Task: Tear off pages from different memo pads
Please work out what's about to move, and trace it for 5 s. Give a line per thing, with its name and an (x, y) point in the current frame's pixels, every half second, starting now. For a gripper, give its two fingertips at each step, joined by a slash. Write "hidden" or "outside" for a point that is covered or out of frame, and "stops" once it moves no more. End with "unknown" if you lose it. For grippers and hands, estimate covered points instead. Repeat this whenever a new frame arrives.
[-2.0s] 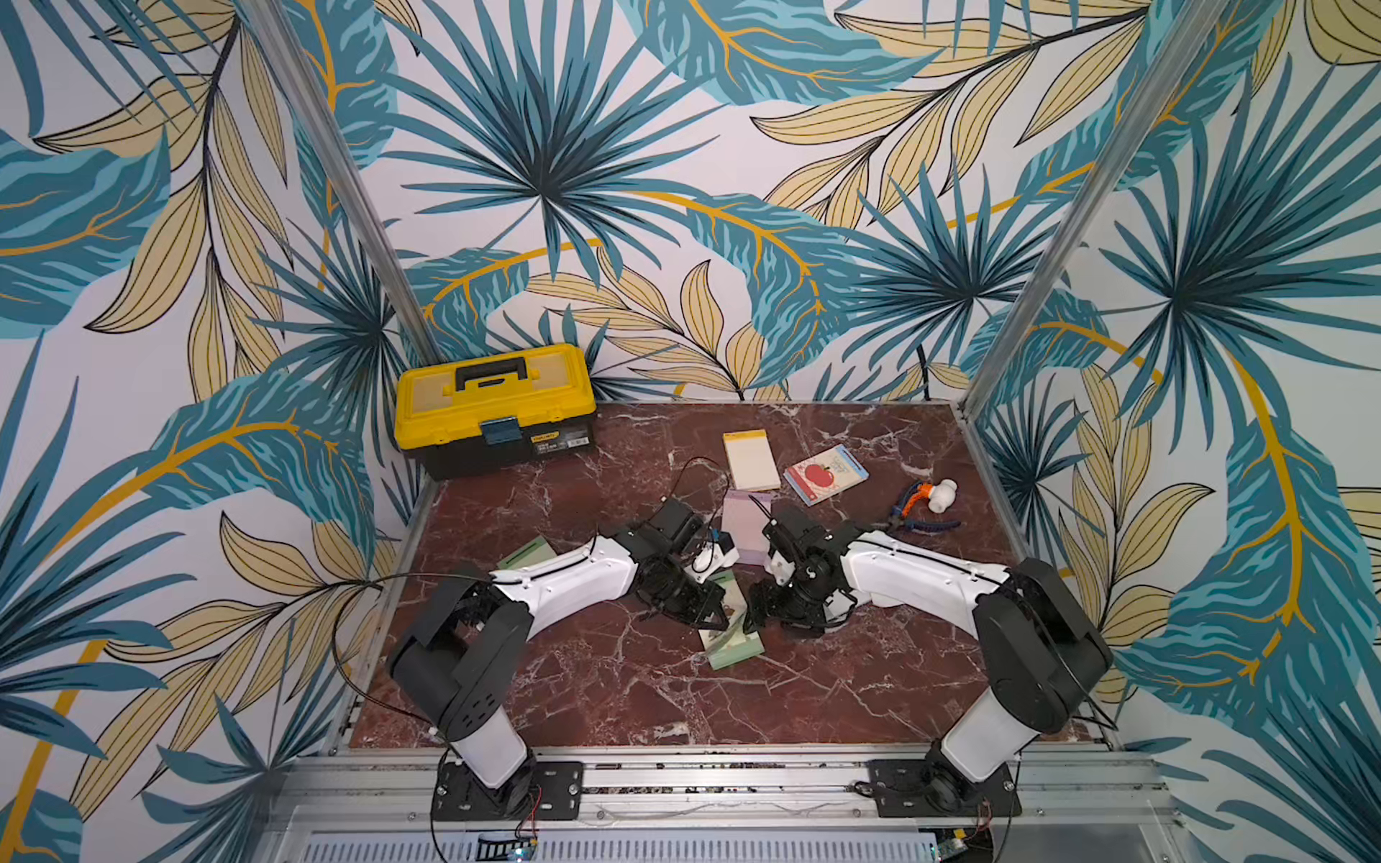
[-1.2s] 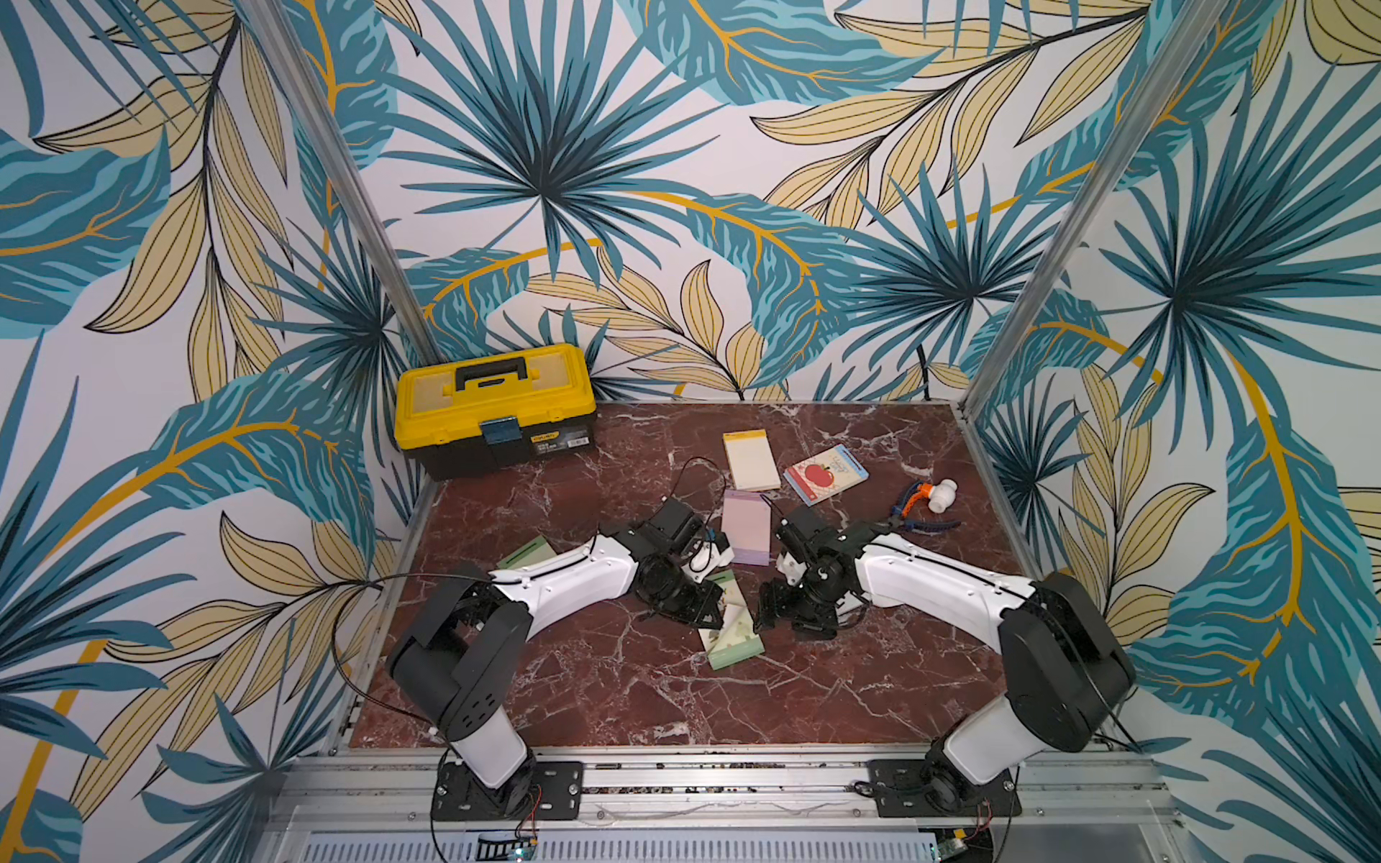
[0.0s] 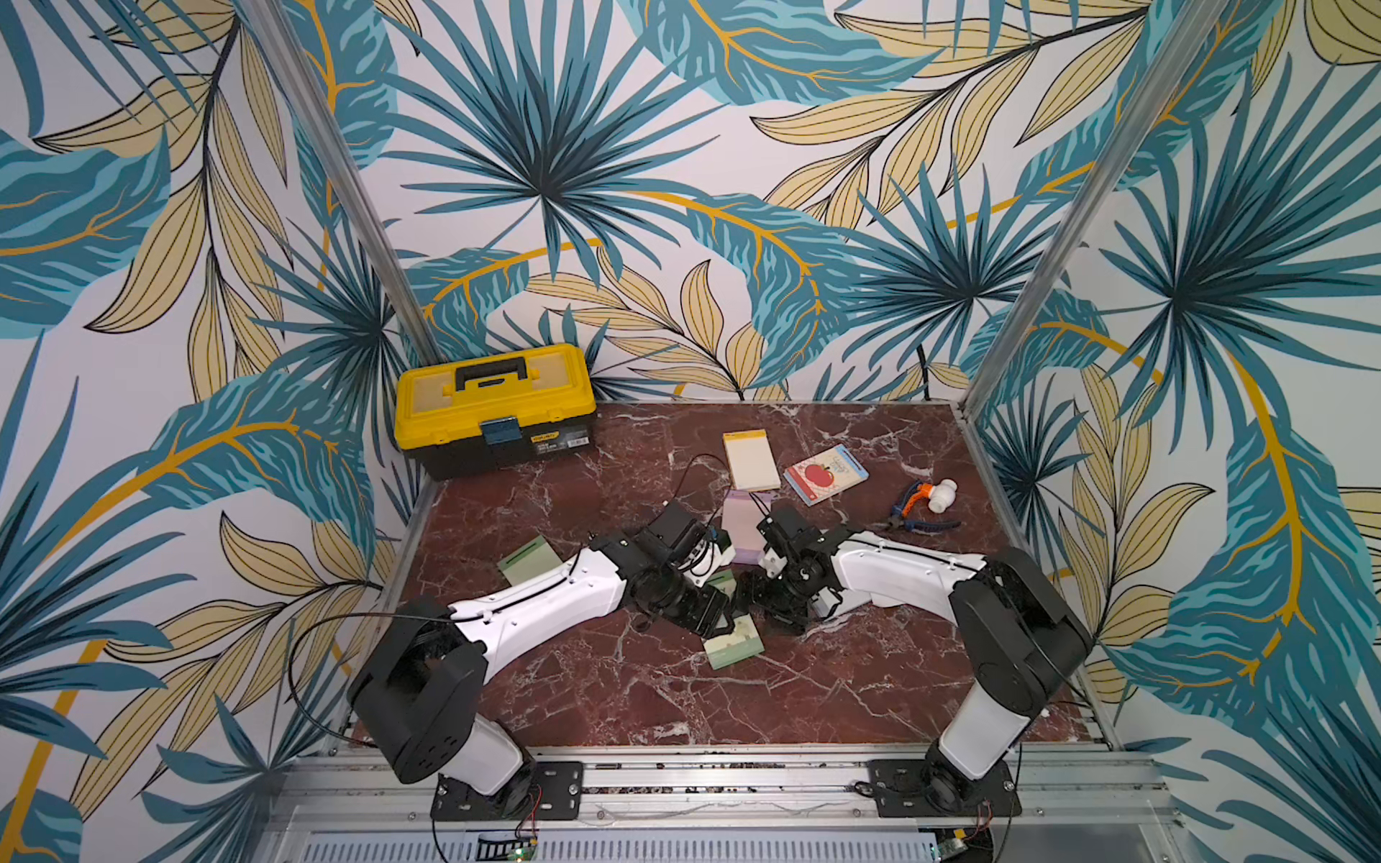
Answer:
green memo pad: (727, 619) (727, 619) (721, 609) (721, 588) (716, 596) (707, 609) (728, 585) (729, 552) (740, 539) stops
off-white memo page: (725, 615) (725, 615) (717, 602) (716, 583) (718, 582) (710, 585) (714, 573) (725, 544) (738, 526) (740, 516) (742, 510)
left gripper: (727, 634)/(734, 624) (719, 619)/(727, 611) (717, 598)/(725, 589) (711, 589)/(719, 581) (707, 588)/(716, 580) (706, 580)/(714, 572) (704, 575)/(712, 568) (716, 552)/(723, 544) (732, 533)/(736, 524) (744, 517)/(748, 508) (744, 513)/(749, 505)
right gripper: (736, 617)/(732, 606) (734, 617)/(729, 606) (736, 613)/(732, 602) (745, 607)/(741, 595) (756, 602)/(750, 589) (760, 593)/(753, 581) (759, 594)/(752, 581) (753, 578)/(751, 561) (744, 542)/(744, 529) stops

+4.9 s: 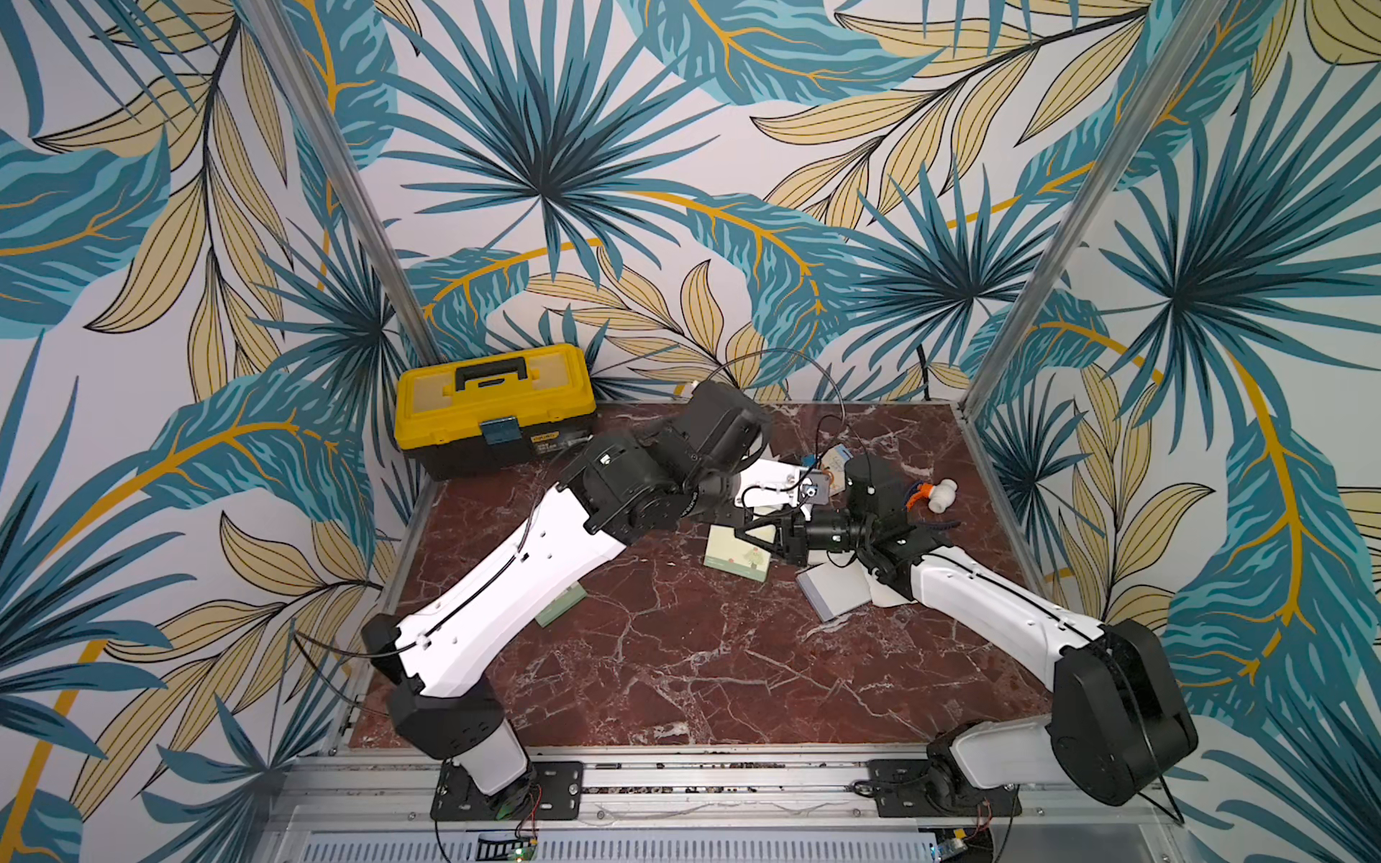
green memo pad: (740, 542) (742, 539) (753, 525) (764, 511) (785, 505) (736, 550) (683, 585) (675, 595) stops
off-white memo page: (740, 516) (749, 488) (741, 479) (734, 470) (639, 463) (640, 531) stops
left gripper: (742, 520)/(747, 511) (753, 488)/(757, 479) (732, 483)/(735, 475) (710, 479)/(712, 470) (614, 470)/(620, 458) (551, 506)/(571, 488) (558, 510)/(577, 492) (632, 511)/(634, 494) (685, 508)/(690, 495) (712, 510)/(718, 499) (731, 518)/(739, 507)
right gripper: (736, 535)/(736, 526) (736, 535)/(736, 526) (746, 522)/(746, 515) (755, 509)/(755, 503) (775, 509)/(775, 502) (730, 550)/(729, 542) (691, 577)/(687, 568) (747, 539)/(742, 526) (778, 535)/(773, 522) (764, 527)/(760, 515) (755, 521)/(750, 511)

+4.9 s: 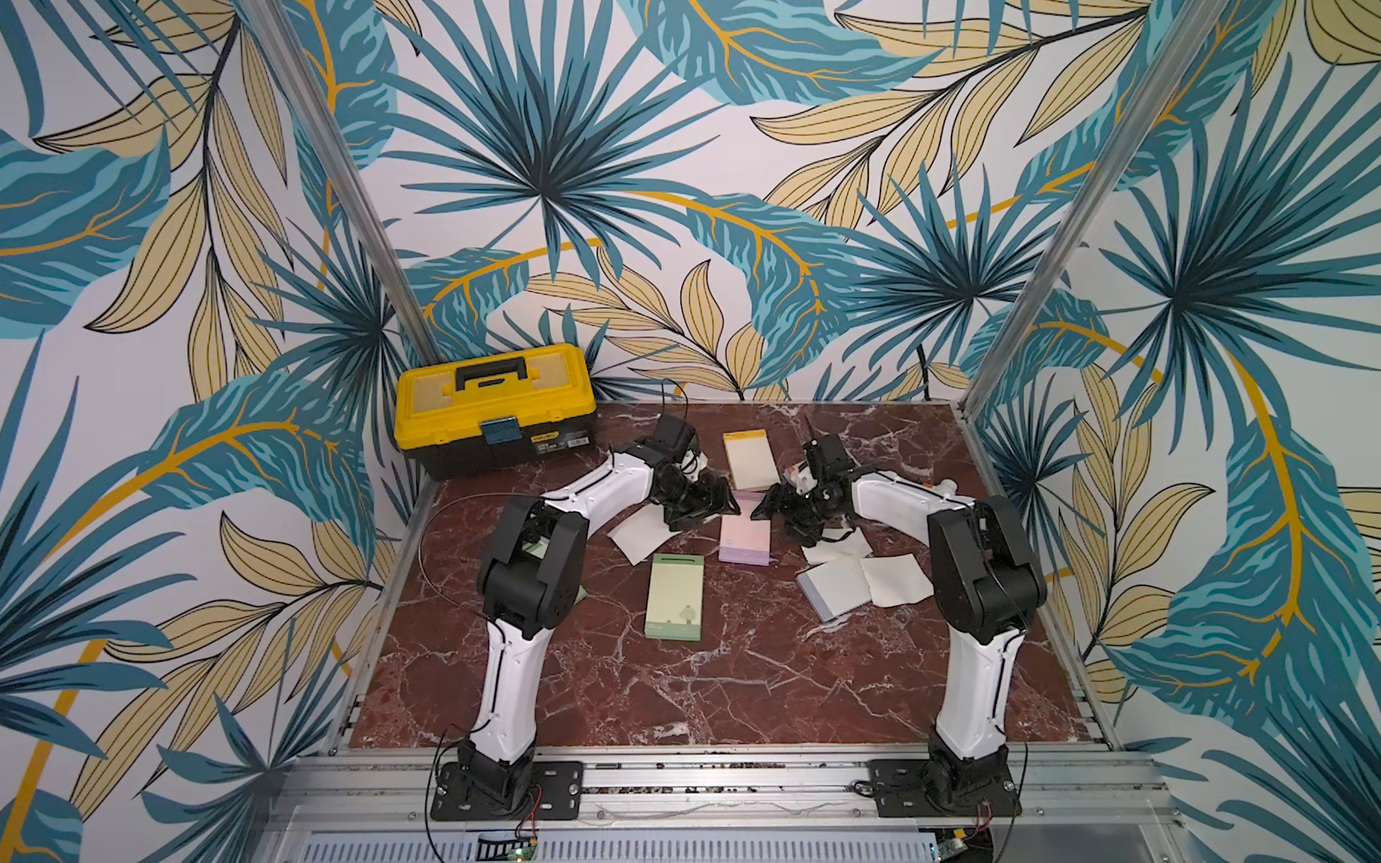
pink and purple memo pad: (744, 526) (742, 527) (740, 528) (737, 527) (738, 530) (738, 533) (736, 531) (736, 511) (737, 492) stops
left gripper: (732, 516)/(738, 505) (729, 525)/(744, 517) (726, 535)/(750, 528) (723, 537)/(751, 532) (723, 539)/(749, 538) (716, 539)/(744, 537) (707, 534)/(734, 531) (691, 516)/(703, 508) (689, 511)/(691, 500) (700, 518)/(702, 507) (703, 512)/(704, 502)
right gripper: (755, 522)/(751, 511) (753, 518)/(749, 507) (751, 514)/(747, 503) (751, 512)/(747, 503) (749, 523)/(745, 515) (749, 537)/(744, 529) (747, 536)/(743, 527) (748, 516)/(747, 509) (750, 500)/(750, 493) stops

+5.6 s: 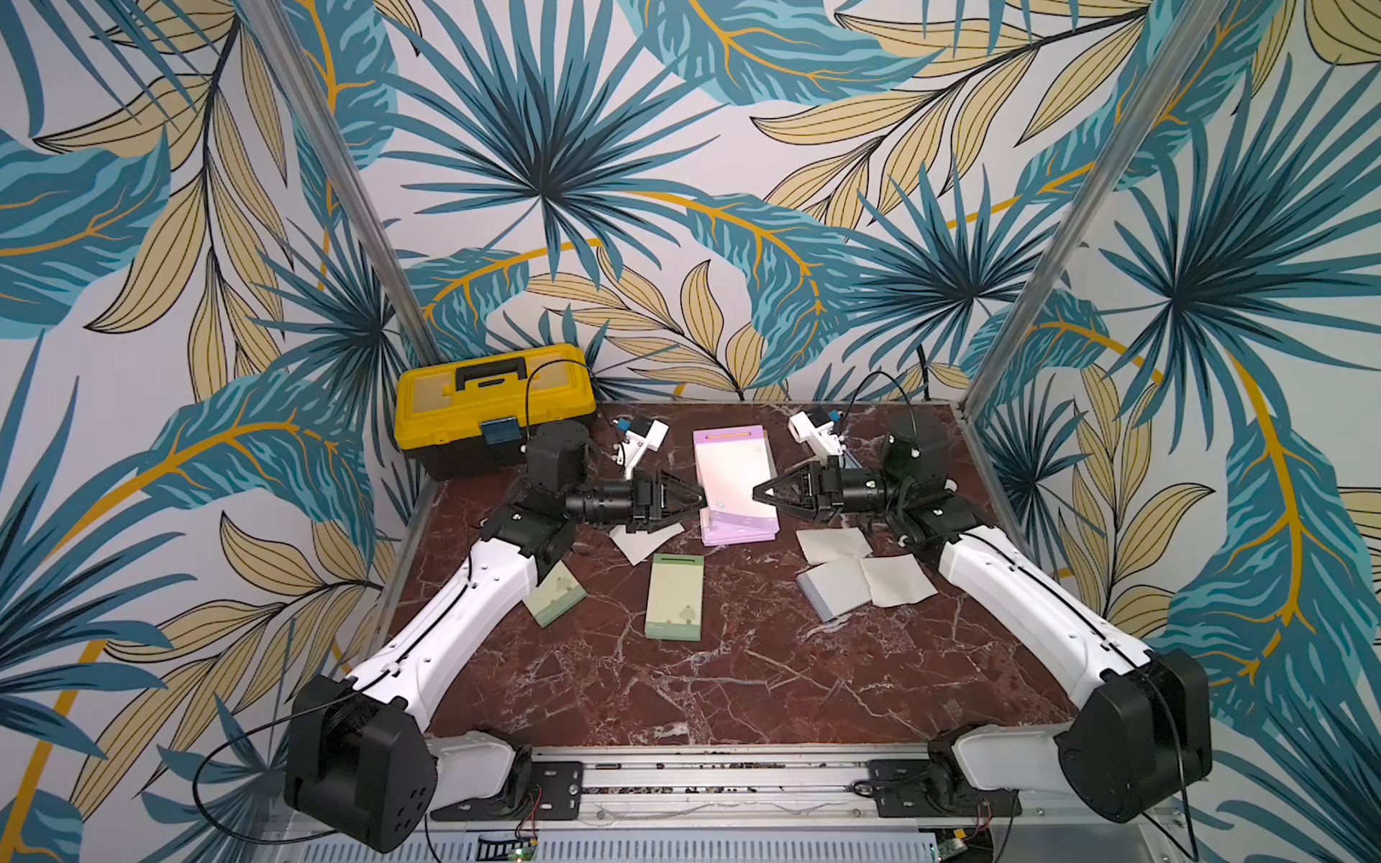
pink and purple memo pad: (736, 485) (733, 482) (732, 478) (731, 476) (726, 480) (704, 483) (701, 487) (704, 492) (706, 496) (709, 496) (718, 492)
right gripper: (753, 496)/(753, 490) (751, 493)/(751, 486) (751, 487)/(751, 480) (751, 484)/(751, 477) (753, 489)/(753, 481) (739, 517)/(739, 505) (722, 520)/(721, 508) (704, 515)/(703, 504) (691, 512)/(689, 501) (695, 515)/(693, 504) (723, 513)/(722, 504)

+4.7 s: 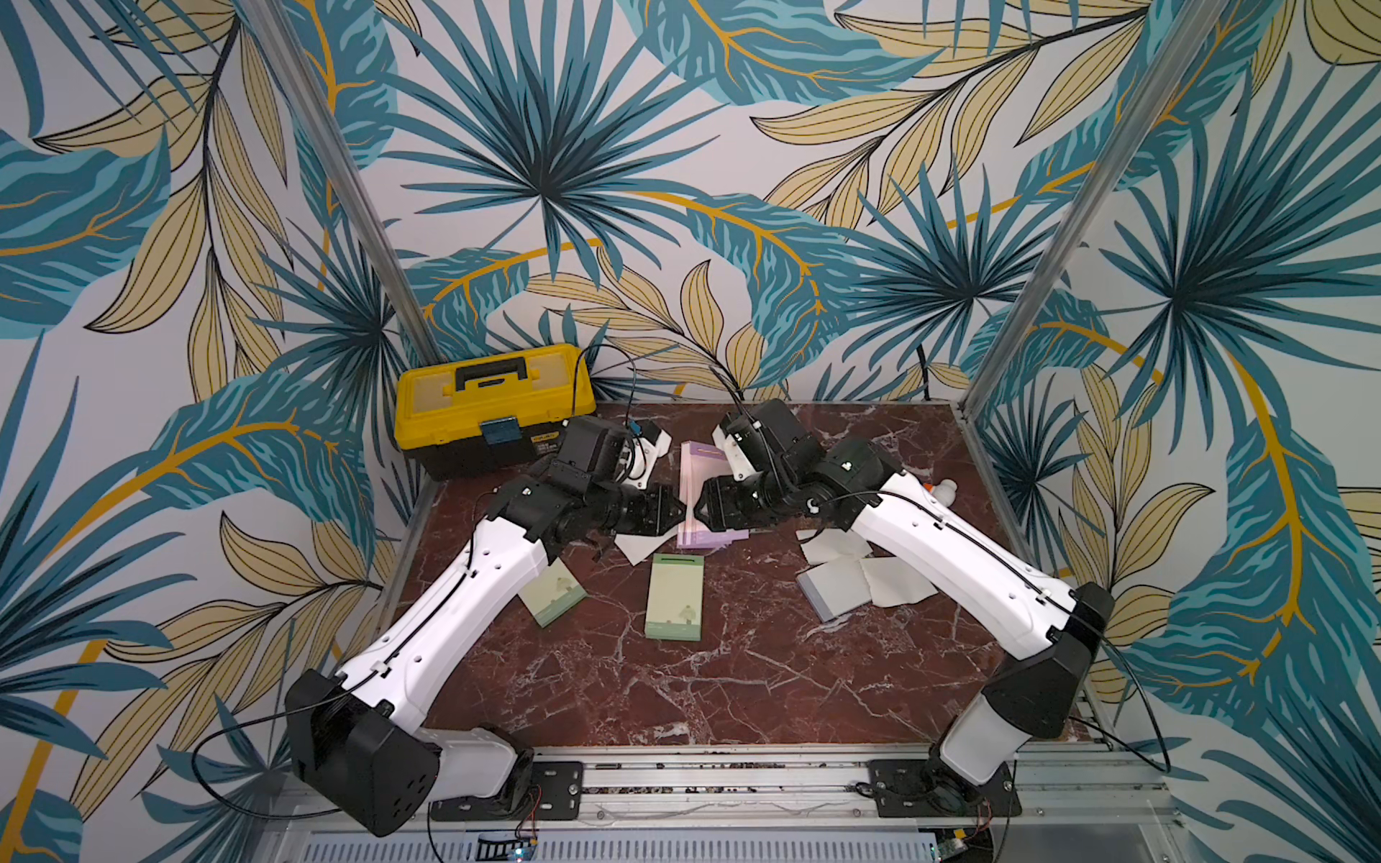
pink and purple memo pad: (710, 496) (723, 490) (747, 501) (753, 495) (755, 489) (750, 487) (748, 483) (747, 482) (744, 493) (738, 521) (769, 585)
left gripper: (686, 513)/(686, 507) (697, 513)/(697, 507) (712, 524)/(712, 516) (706, 520)/(706, 506) (703, 510)/(703, 498) (721, 508)/(721, 499) (720, 501)/(720, 495) (719, 501)/(719, 494) (717, 510)/(717, 503) (719, 533)/(720, 527) (754, 585)/(758, 578)
right gripper: (697, 516)/(695, 505) (740, 511)/(740, 503) (757, 470)/(757, 464) (763, 469)/(763, 463) (766, 463)/(766, 457) (763, 462)/(763, 455) (761, 459)/(761, 453) (760, 459)/(760, 453) (766, 480)/(766, 472) (787, 531)/(788, 518) (803, 585)/(801, 572)

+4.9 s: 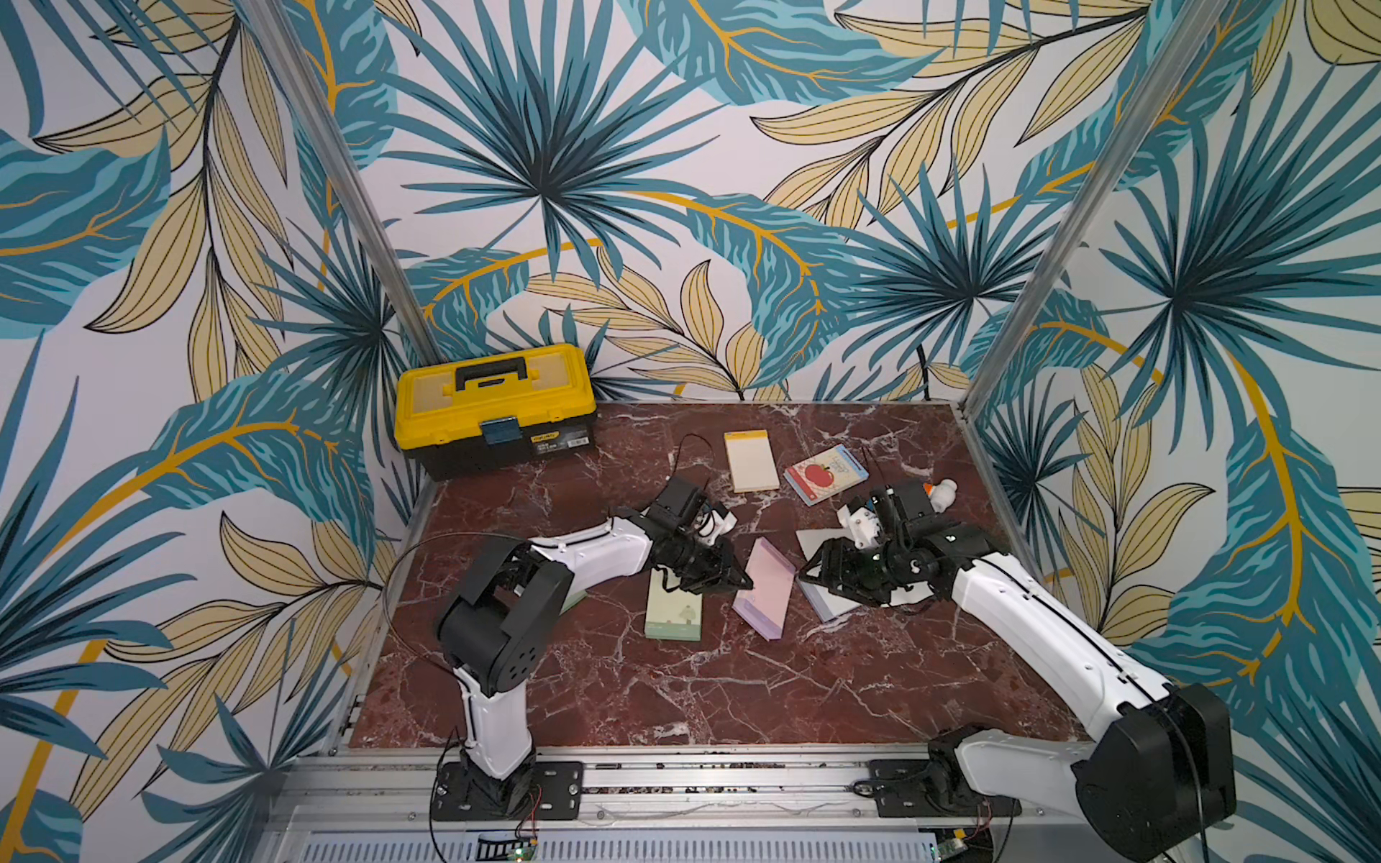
right gripper: (801, 583)/(798, 570) (805, 589)/(803, 576) (811, 600)/(807, 587) (815, 611)/(809, 598) (809, 611)/(804, 598) (814, 614)/(810, 602) (807, 613)/(803, 600) (803, 613)/(799, 601) (797, 611)/(792, 602) stops

